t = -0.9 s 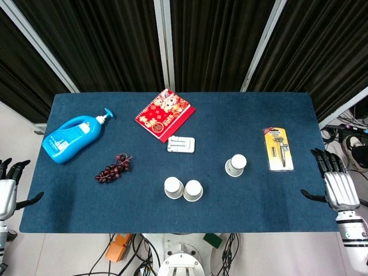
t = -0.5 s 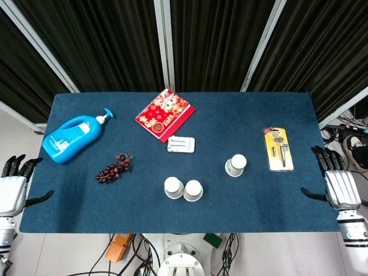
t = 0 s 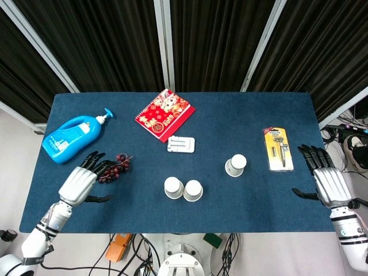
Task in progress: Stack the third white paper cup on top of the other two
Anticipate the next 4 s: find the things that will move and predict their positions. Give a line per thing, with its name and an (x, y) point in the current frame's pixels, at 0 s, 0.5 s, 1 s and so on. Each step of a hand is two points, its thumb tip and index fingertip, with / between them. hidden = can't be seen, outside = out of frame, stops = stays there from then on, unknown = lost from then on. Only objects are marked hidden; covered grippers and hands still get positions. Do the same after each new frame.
white paper cup: (236, 166) (236, 166) (236, 166) (236, 162) (193, 174) (181, 185) stops
left robot hand: (112, 197)/(114, 163) (114, 194)/(116, 160) (103, 192)/(103, 159) (92, 190)/(90, 157) (77, 191)/(63, 161) (74, 191)/(62, 161) (75, 191)/(63, 161) (74, 190)/(64, 159) (60, 187)/(47, 155)
right robot hand: (292, 189)/(298, 147) (243, 179)/(232, 145) (239, 171)/(230, 150) (241, 167)/(235, 149) (202, 180)/(187, 162) (186, 190)/(169, 174) (187, 191)/(169, 175) (189, 190)/(167, 170) (266, 188)/(266, 154)

